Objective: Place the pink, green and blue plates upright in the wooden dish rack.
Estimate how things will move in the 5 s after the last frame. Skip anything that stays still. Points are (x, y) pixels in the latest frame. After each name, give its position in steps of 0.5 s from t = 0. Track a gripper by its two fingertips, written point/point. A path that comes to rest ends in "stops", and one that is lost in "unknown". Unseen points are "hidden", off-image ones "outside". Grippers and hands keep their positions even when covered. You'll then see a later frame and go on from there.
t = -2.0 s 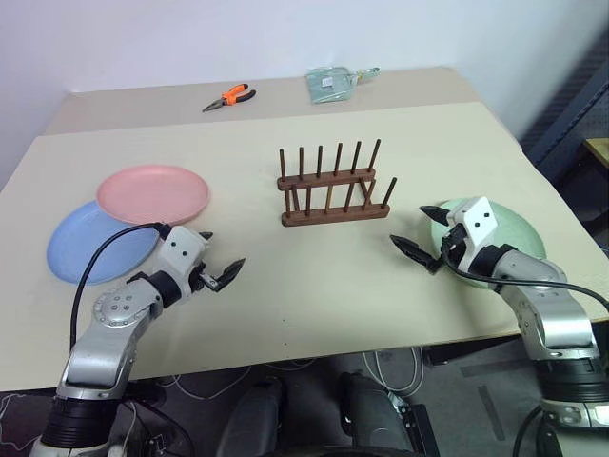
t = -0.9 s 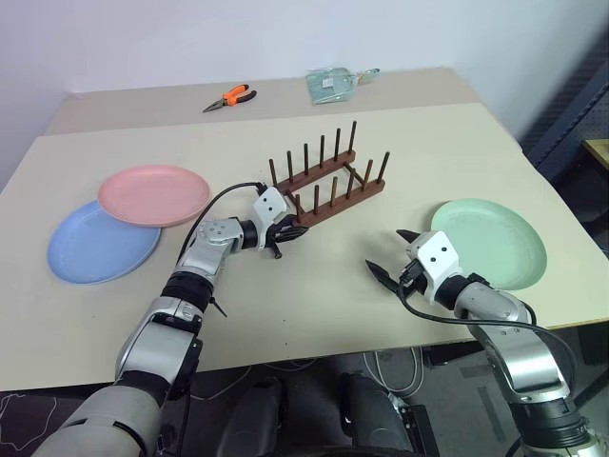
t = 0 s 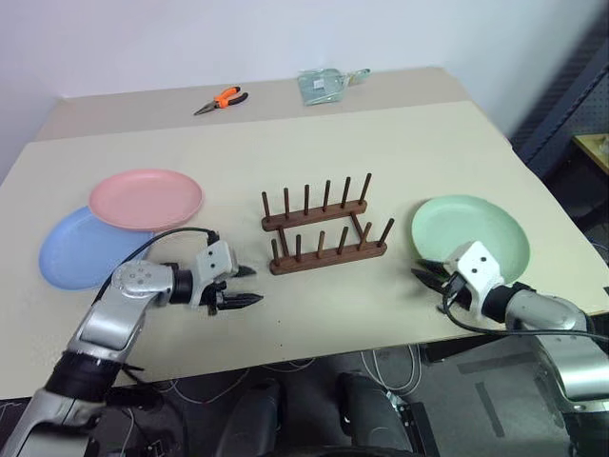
wooden dish rack: (324, 230) (339, 221) (336, 195) stops
pink plate: (153, 195) (153, 195) (153, 195) (153, 195) (153, 195) (167, 150) (333, 109) (344, 112) (416, 81) (405, 120) (391, 159)
left gripper: (257, 272)/(264, 297) (295, 255)/(301, 265) (284, 230)/(291, 236) (164, 167)/(207, 164) (114, 198)/(118, 190) (124, 167)/(127, 162) (281, 101)/(285, 96) (228, 101)/(267, 84) (207, 204)/(240, 223) (245, 231)/(271, 256) (274, 247)/(299, 276)
right gripper: (410, 269)/(416, 260) (374, 262)/(380, 256) (371, 230)/(376, 227) (336, 259)/(358, 224) (327, 262)/(346, 224) (339, 236)/(364, 194) (324, 190)/(334, 149) (350, 164)/(349, 156) (401, 116)/(408, 114) (393, 144)/(401, 143) (392, 158)/(416, 146)

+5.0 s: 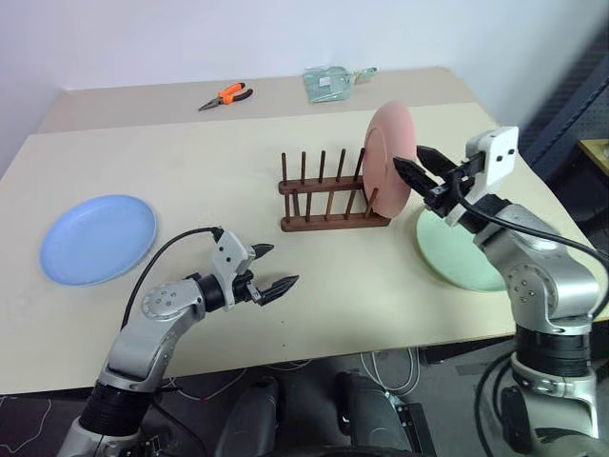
green plate: (475, 245) (475, 245) (489, 221) (437, 190) (385, 160) (343, 148) (343, 158) stops
blue plate: (101, 240) (101, 240) (101, 240) (101, 240) (101, 240) (101, 240) (101, 240) (105, 231) (124, 185) (214, 101) (241, 95)
left gripper: (274, 247)/(299, 276) (287, 246)/(310, 277) (294, 248)/(316, 280) (282, 241)/(305, 272) (270, 235)/(295, 265) (261, 231)/(286, 261) (158, 197)/(198, 200) (23, 247)/(39, 237) (64, 206)/(69, 200) (148, 106)/(153, 100) (157, 83)/(186, 70)
right gripper: (392, 158)/(416, 146) (421, 264)/(437, 248) (442, 235)/(449, 229) (408, 188)/(414, 183) (373, 140)/(379, 137) (343, 101)/(351, 100) (310, 118)/(345, 71) (259, 180)/(282, 117) (253, 197)/(272, 134) (238, 190)/(245, 135) (244, 169)/(244, 153)

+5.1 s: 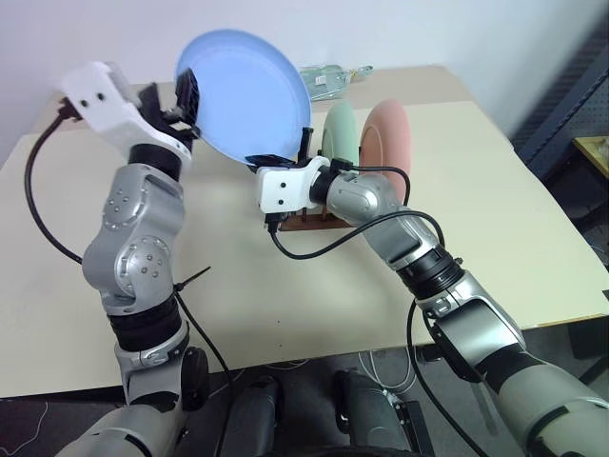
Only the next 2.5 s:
blue plate: (243, 98) (257, 109) (274, 123) (289, 150) (294, 156) (300, 161)
left gripper: (154, 83)/(189, 68) (151, 111)/(183, 101) (197, 171)/(226, 175) (234, 220)/(261, 233) (224, 220)/(251, 232) (214, 220)/(241, 231)
right gripper: (246, 165)/(245, 157) (256, 156)/(257, 151) (268, 146)/(273, 143) (275, 136)/(296, 136) (369, 117)/(400, 108) (463, 98)/(504, 80)

